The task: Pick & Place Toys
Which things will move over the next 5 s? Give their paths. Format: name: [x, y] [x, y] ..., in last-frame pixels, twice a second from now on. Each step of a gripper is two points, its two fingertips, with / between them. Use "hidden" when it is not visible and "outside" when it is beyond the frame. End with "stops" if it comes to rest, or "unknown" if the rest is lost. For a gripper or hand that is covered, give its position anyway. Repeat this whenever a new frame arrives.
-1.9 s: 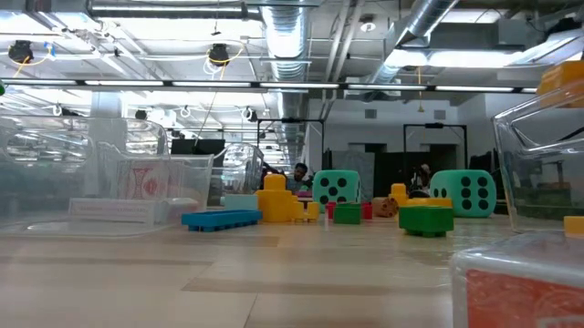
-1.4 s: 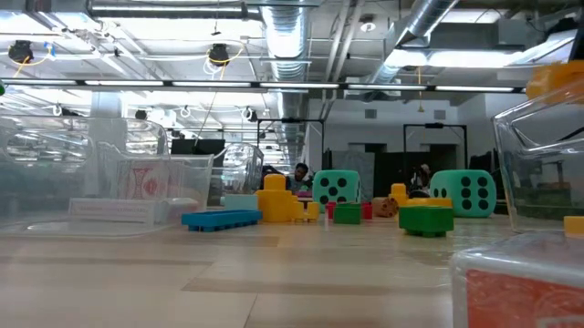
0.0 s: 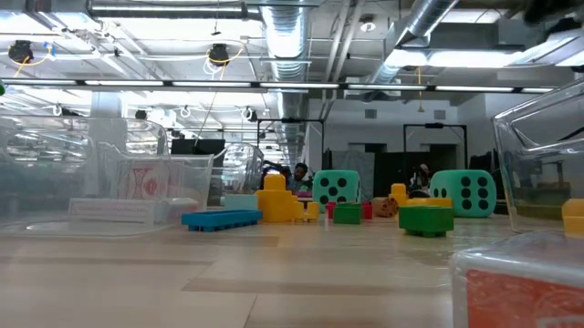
large yellow single-stud block: [274, 200] [274, 200] [274, 200] [274, 200] [274, 200] [274, 200] [275, 200] [277, 200] [309, 167] [362, 113] [427, 78]
small yellow brick: [305, 211] [305, 211] [305, 211] [305, 211] [305, 211] [305, 211] [305, 211] [306, 211] [310, 211] [317, 211] [320, 211]
robot's right gripper: [553, 6]/[528, 21] outside [330, 63]/[347, 67] [300, 107]/[319, 118] [265, 144]/[284, 142] [253, 170]/[269, 169] [257, 186]/[271, 183] [264, 187]/[268, 186] [280, 160]/[285, 160] [339, 97]/[343, 98] [412, 57]/[415, 62]

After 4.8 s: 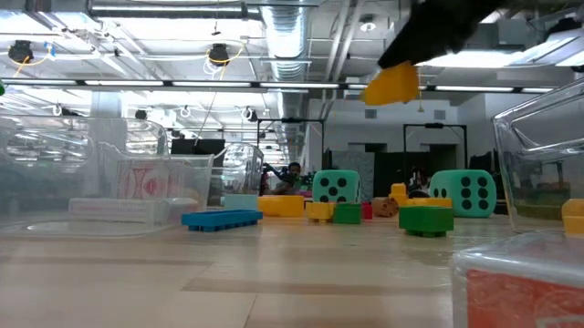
large yellow single-stud block: [393, 80] [478, 74] [562, 67] hidden [569, 118] [562, 147] [555, 175] [555, 206] [557, 213] stops
robot's right gripper: [381, 67]/[385, 70] [458, 68]/[461, 74] [561, 31]/[557, 47] outside [577, 75]/[576, 87] [571, 78]/[569, 90] [553, 69]/[552, 86] [544, 64]/[544, 86] [506, 74]/[511, 89] [451, 7]/[453, 21] [398, 43]/[405, 45]

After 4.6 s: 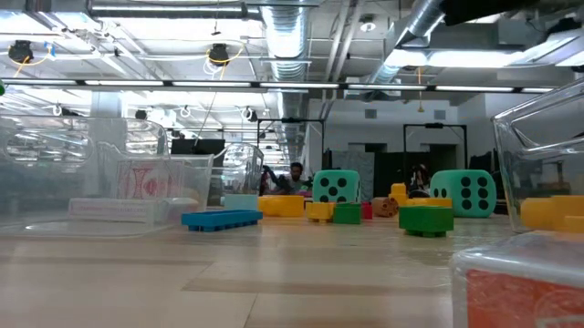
small yellow brick: [320, 211] [320, 211] [320, 211] [320, 211] [320, 211] [323, 211] [323, 211] [319, 211] [327, 186] [346, 123] [398, 59]
robot's right gripper: [440, 12]/[443, 23] [391, 49]/[398, 52] [368, 99]/[373, 108] [336, 126]/[350, 138] [308, 191]/[321, 190] [317, 208]/[329, 205] [320, 210]/[330, 207] [321, 210]/[327, 208] [322, 210]/[327, 208] [325, 142]/[329, 146] [404, 45]/[400, 58]

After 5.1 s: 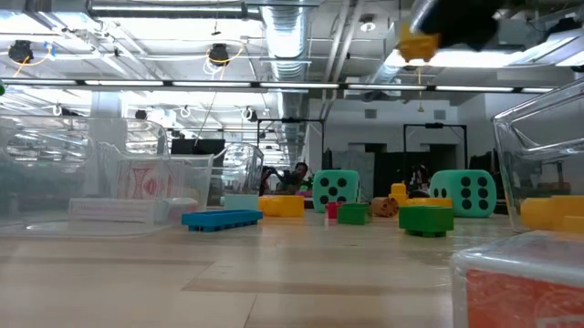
small yellow brick: [418, 46] [500, 42] [581, 74] hidden hidden hidden hidden hidden hidden hidden hidden
robot's right gripper: [423, 37]/[419, 51] [508, 28]/[504, 47] outside outside outside outside [550, 43]/[550, 70] [484, 58]/[489, 72] [420, 49]/[428, 58] [385, 99]/[401, 104] [360, 119]/[375, 130]

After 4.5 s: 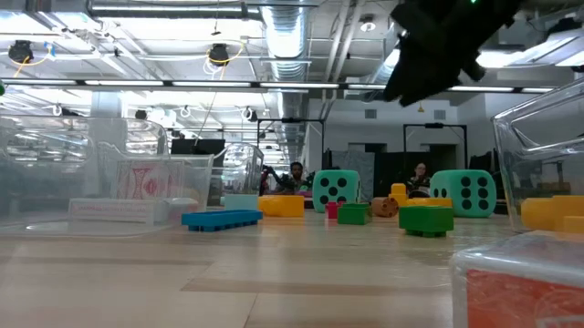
long green brick: [354, 213] [354, 213] [354, 213] [354, 213] [368, 213] [376, 213] [378, 213] [382, 213] [382, 213] [377, 208] [380, 187]
robot's right gripper: [385, 99]/[401, 104] [360, 119]/[375, 130] [345, 129]/[359, 142] [321, 193]/[339, 197] [353, 200]/[367, 197] [365, 178]/[385, 175] [366, 193]/[396, 189] [369, 214]/[397, 204] [377, 224]/[403, 216] [387, 224]/[399, 220] [395, 202]/[403, 197]

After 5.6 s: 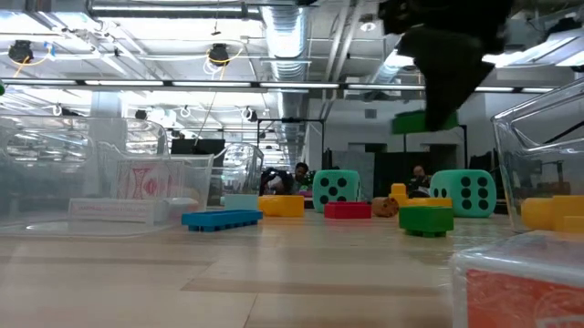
long green brick: [425, 122] [495, 78] [550, 57] hidden hidden hidden hidden hidden hidden hidden hidden
robot's right gripper: [430, 128]/[439, 122] [499, 72]/[510, 71] outside outside outside outside outside [568, 53]/outside [517, 63]/[528, 62] [504, 66]/[514, 63] [495, 64]/[505, 61]

